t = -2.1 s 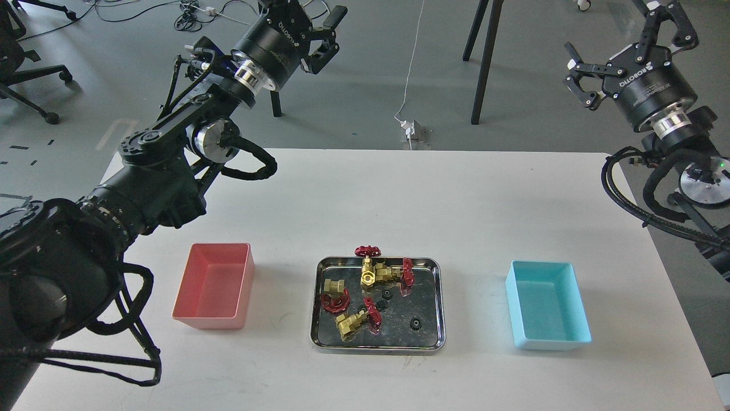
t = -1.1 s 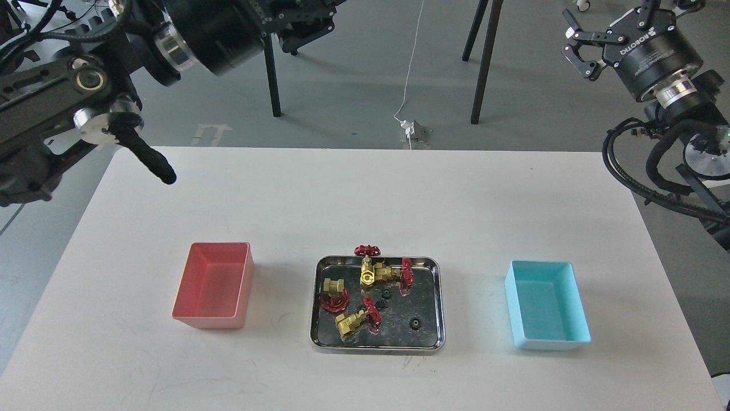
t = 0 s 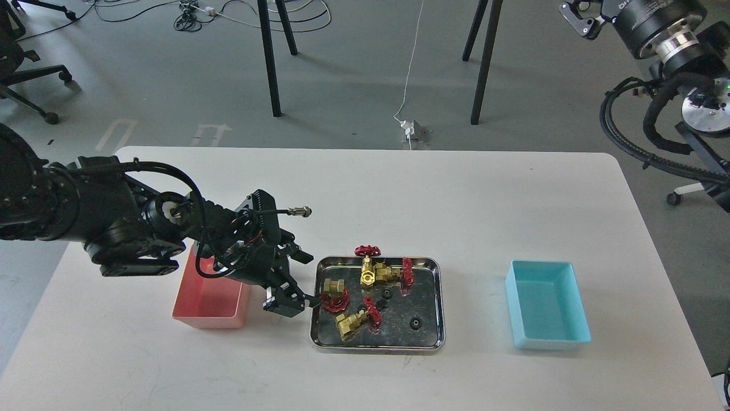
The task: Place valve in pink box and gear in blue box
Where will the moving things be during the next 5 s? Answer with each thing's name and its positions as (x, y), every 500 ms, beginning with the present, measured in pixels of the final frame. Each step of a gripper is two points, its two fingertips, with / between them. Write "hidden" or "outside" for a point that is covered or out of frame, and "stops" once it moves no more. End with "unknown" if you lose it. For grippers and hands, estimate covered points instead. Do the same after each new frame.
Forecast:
brass valve with red handwheel: (334, 297) (334, 297) (334, 297) (337, 293) (335, 263) (258, 233) (208, 266) (222, 272) (228, 263) (229, 265) (226, 273)
robot's left gripper: (309, 304)/(302, 267) (317, 305)/(312, 276) (330, 296)/(326, 273) (338, 294)/(338, 292) (343, 248)/(343, 247) (252, 222)/(251, 221) (205, 258)/(205, 257) (224, 280)/(219, 268) (239, 261)/(223, 233) (230, 267)/(223, 256) (224, 269)/(222, 265)
robot's right gripper: outside outside outside outside/(564, 7) outside outside outside outside outside outside outside

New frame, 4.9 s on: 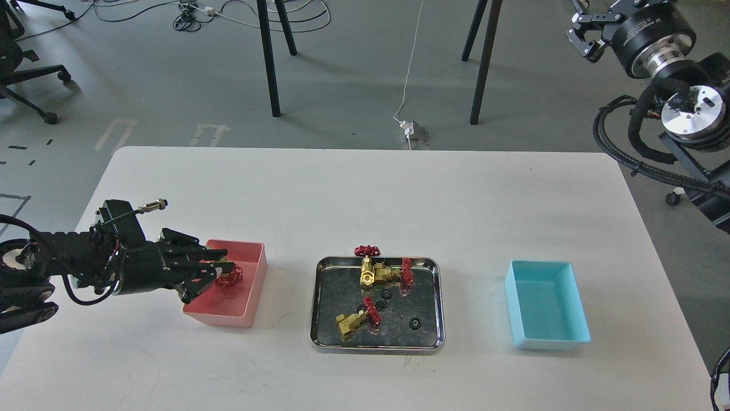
brass valve with red handwheel: (225, 273) (238, 274) stops
robot's left gripper: (223, 268)/(222, 266) (226, 283)/(210, 256) (226, 237)/(205, 210) outside/(217, 20) outside outside/(212, 13) outside/(230, 34) outside/(237, 43) outside/(246, 47) outside/(249, 52) outside/(252, 55)
robot's right gripper: outside outside/(576, 2) outside outside/(515, 2) (406, 239)/(433, 208) (407, 330)/(415, 302) (410, 306)/(422, 282) (409, 333)/(421, 309) (410, 328)/(422, 305) (407, 327)/(418, 307) (405, 329)/(415, 310)

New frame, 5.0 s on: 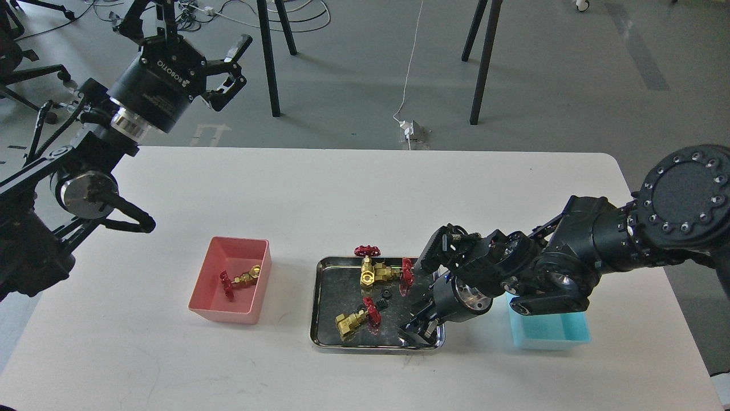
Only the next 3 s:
robot's left gripper: outside/(252, 55) (205, 0)/(252, 56) (205, 6)/(252, 61) (205, 7)/(252, 62) (226, 14)/(272, 68) (234, 18)/(279, 71) outside/(233, 5)
robot's right gripper: (405, 329)/(415, 310) (407, 332)/(414, 318) (408, 326)/(412, 319) (383, 304)/(387, 298) (527, 270)/(532, 267) (521, 283)/(555, 267) (535, 1)/(536, 52)

